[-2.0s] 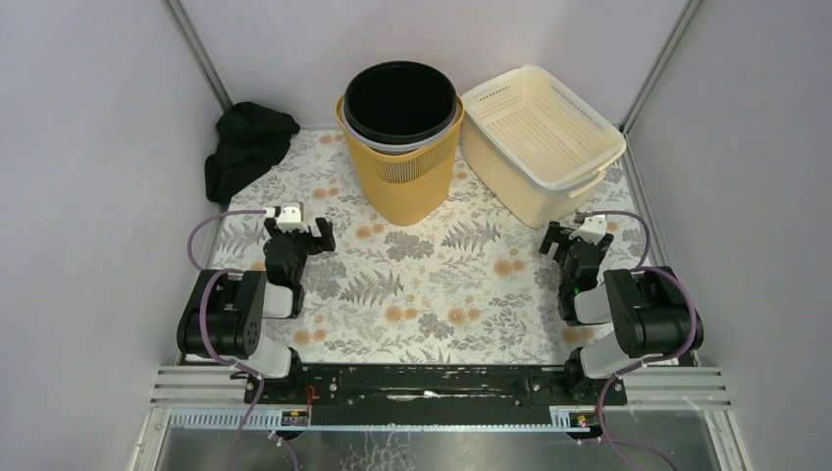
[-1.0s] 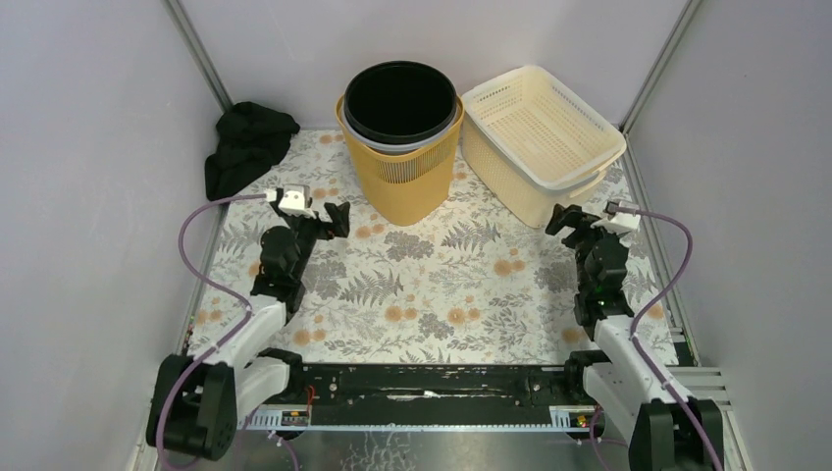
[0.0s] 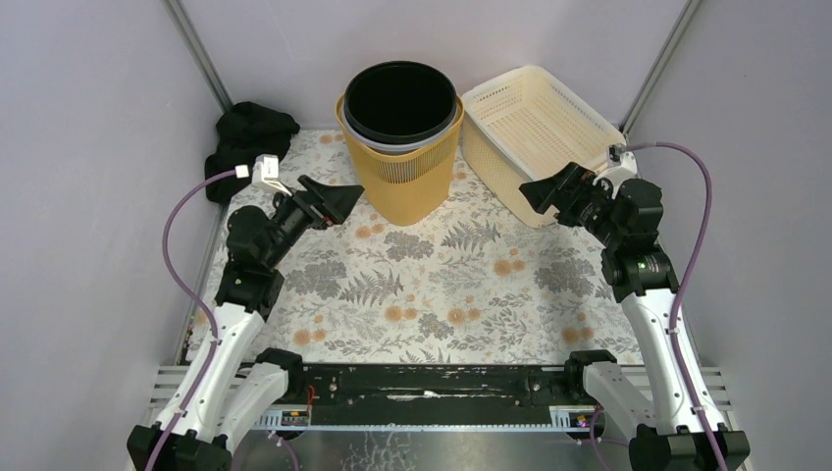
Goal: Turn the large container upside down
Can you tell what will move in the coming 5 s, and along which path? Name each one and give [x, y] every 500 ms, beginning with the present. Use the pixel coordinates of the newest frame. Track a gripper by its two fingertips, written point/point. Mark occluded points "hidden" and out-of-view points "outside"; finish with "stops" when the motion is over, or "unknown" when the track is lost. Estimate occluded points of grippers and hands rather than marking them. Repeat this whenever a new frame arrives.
yellow bin with nested buckets: [400, 140] [400, 140] [400, 140] [400, 140] [400, 140] [400, 140] [400, 140] [400, 140] [402, 139] [402, 130] [400, 122]
robot's left gripper: [340, 188]/[362, 184] [348, 194]/[369, 187] [345, 197]/[367, 187] [354, 199]/[375, 189] [354, 197]/[376, 188] [356, 204]/[379, 194] [363, 216]/[386, 204] [396, 240]/[420, 228] [397, 222]/[422, 207] [377, 204]/[400, 186] [347, 191]/[368, 169]
robot's right gripper: [524, 185]/[550, 195] [522, 183]/[544, 198] [516, 186]/[538, 202] [508, 190]/[530, 205] [514, 161]/[540, 173] [519, 154]/[538, 158] [516, 157]/[536, 160] [562, 153]/[582, 160] [580, 159]/[599, 169] [579, 169]/[597, 179] [579, 174]/[595, 184]

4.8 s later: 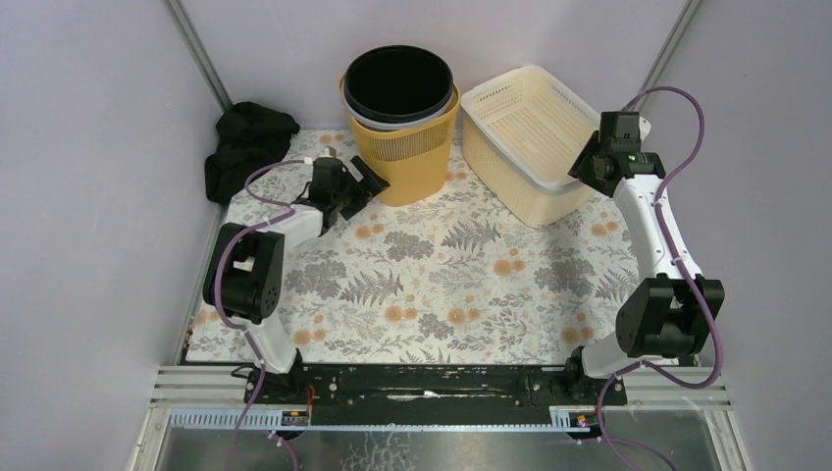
white perforated basket: [541, 133] [541, 133] [541, 133] [541, 133] [541, 133] [541, 133] [541, 133] [545, 144] [548, 161] [544, 166] [539, 171]
large cream laundry basket: [539, 148] [539, 148] [539, 148] [539, 148] [539, 148] [539, 148] [539, 149] [543, 158] [546, 173] [542, 179] [539, 185]
robot's left gripper: [363, 198]/[385, 178] [344, 189]/[365, 167] [346, 197]/[368, 177] [347, 201]/[369, 181] [347, 201]/[370, 182] [346, 199]/[369, 180] [344, 202]/[367, 183] [346, 203]/[369, 185] [347, 203]/[370, 184] [346, 205]/[370, 188] [361, 201]/[388, 189]
robot's right gripper: [578, 174]/[594, 184] [580, 174]/[596, 184] [579, 168]/[591, 175] [582, 165]/[588, 169] [575, 160]/[594, 172] [530, 134]/[553, 146] [500, 152]/[526, 155] [502, 167]/[513, 166] [481, 189]/[502, 197] [523, 144]/[557, 156] [589, 152]/[615, 166]

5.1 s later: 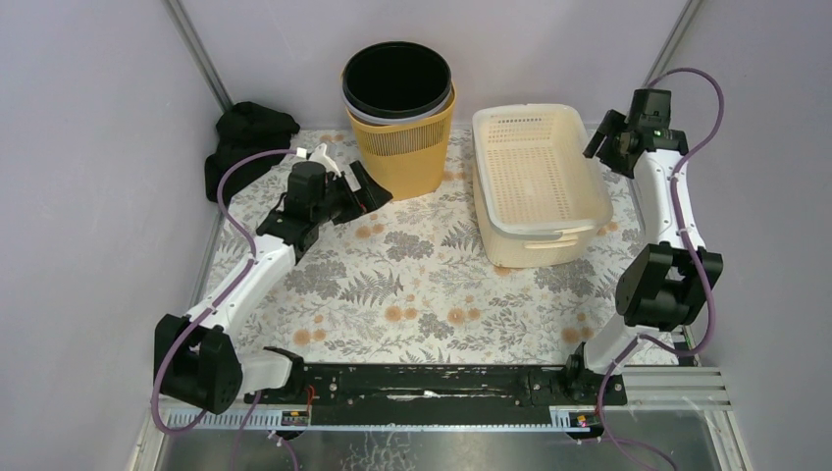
white perforated basket: [538, 172] [538, 172] [524, 151] [529, 148] [540, 139] [539, 116] [504, 155] [435, 246] [415, 288] [415, 276] [417, 268]
large cream laundry basket: [538, 186] [538, 186] [522, 169] [525, 168] stops
robot's left gripper: [363, 203]/[391, 191] [364, 207]/[392, 195] [364, 208]/[393, 196] [364, 208]/[393, 196] [364, 209]/[392, 197] [358, 202]/[388, 191] [332, 172]/[365, 161] [324, 181]/[356, 171] [325, 220]/[357, 210] [334, 236]/[365, 226] [337, 237]/[367, 227]
robot's right gripper: [588, 155]/[613, 169] [583, 160]/[602, 171] [577, 159]/[581, 161] [583, 152]/[587, 155] [598, 140]/[601, 143] [602, 118]/[603, 121] [572, 153]/[573, 155] [477, 230]/[480, 231] [458, 261]/[461, 262] [461, 255]/[465, 256] [465, 257]/[468, 258]

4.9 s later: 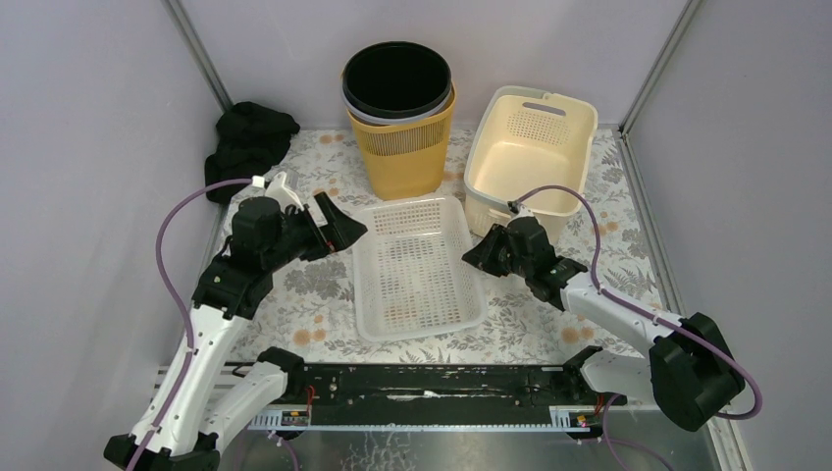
large cream laundry basket: [530, 168] [530, 168] [530, 168] [537, 159] [544, 149] stops
robot's left gripper: [336, 236]/[366, 227] [337, 240]/[367, 230] [337, 240]/[367, 230] [336, 240]/[366, 231] [336, 241]/[366, 231] [342, 240]/[371, 231] [345, 241]/[373, 232] [346, 245]/[374, 236] [353, 234]/[381, 223] [365, 189]/[392, 173] [370, 173]/[394, 153]
robot's right gripper: [465, 257]/[468, 258] [460, 255]/[486, 265] [495, 237]/[522, 252] [529, 214]/[551, 234] [544, 198]/[565, 222] [529, 188]/[550, 209] [470, 212]/[496, 221] [456, 229]/[483, 236] [458, 234]/[486, 241] [461, 236]/[490, 243] [463, 238]/[492, 244]

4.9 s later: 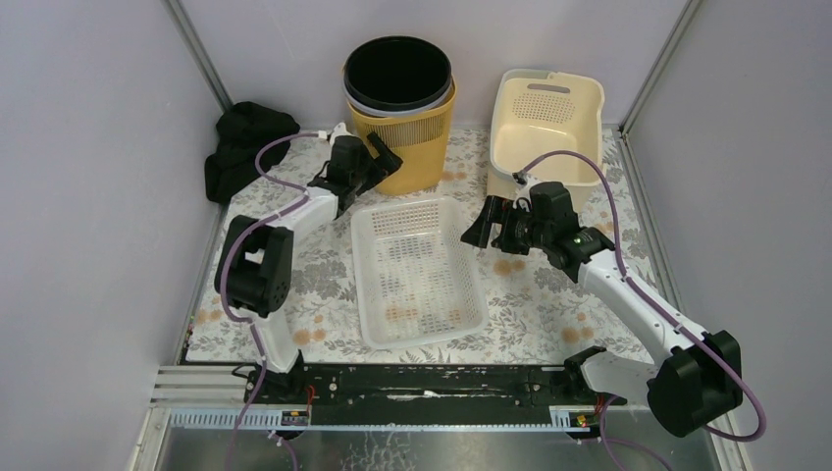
robot's left gripper: [372, 173]/[397, 154] [357, 162]/[379, 140] [342, 162]/[364, 141] [336, 240]/[359, 228] [342, 260]/[365, 248] [353, 264]/[375, 253] [353, 261]/[375, 251] [350, 261]/[374, 250] [350, 261]/[374, 250] [349, 261]/[374, 248] [353, 269]/[375, 257]
robot's right gripper: [463, 237]/[491, 244] [463, 240]/[492, 246] [463, 243]/[493, 248] [464, 252]/[493, 257] [463, 255]/[493, 260] [464, 255]/[493, 260] [465, 255]/[494, 260] [466, 259]/[495, 265] [465, 259]/[494, 265] [465, 252]/[494, 258] [459, 253]/[485, 257]

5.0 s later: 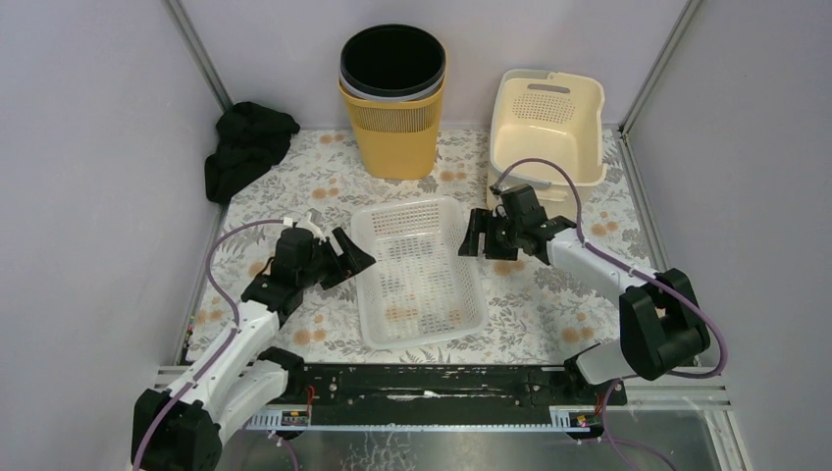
white perforated basket: [419, 272] [419, 272] [419, 272] [420, 273] [422, 274] [421, 271] [423, 277] [429, 279] [438, 285] stops
robot's right gripper: [460, 253]/[486, 257] [453, 266]/[478, 265] [457, 270]/[477, 268] [463, 268]/[467, 268] [464, 270]/[467, 269] [463, 265]/[466, 265] [463, 274]/[467, 274] [472, 280]/[475, 280] [480, 285]/[495, 286] [481, 275]/[509, 275] [452, 275]/[484, 275]

